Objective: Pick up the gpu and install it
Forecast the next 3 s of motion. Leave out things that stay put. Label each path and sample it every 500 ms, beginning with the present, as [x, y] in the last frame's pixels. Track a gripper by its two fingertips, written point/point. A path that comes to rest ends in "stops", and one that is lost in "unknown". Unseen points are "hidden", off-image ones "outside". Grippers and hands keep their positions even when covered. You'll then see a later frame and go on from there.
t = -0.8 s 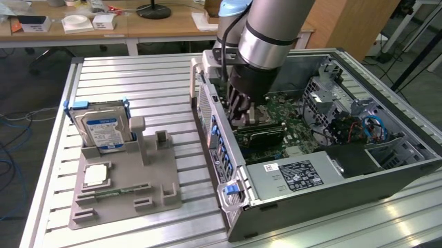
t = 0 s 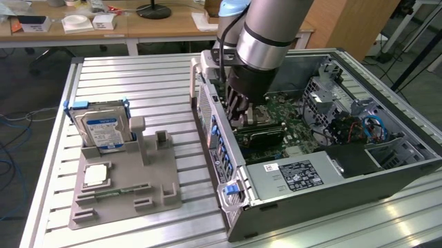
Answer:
gripper: [229, 128]/[229, 129] [229, 129]/[229, 129] [229, 128]/[229, 128] [232, 122]/[232, 122] [237, 116]/[237, 117] [241, 111]/[241, 111] [245, 104]/[245, 104]

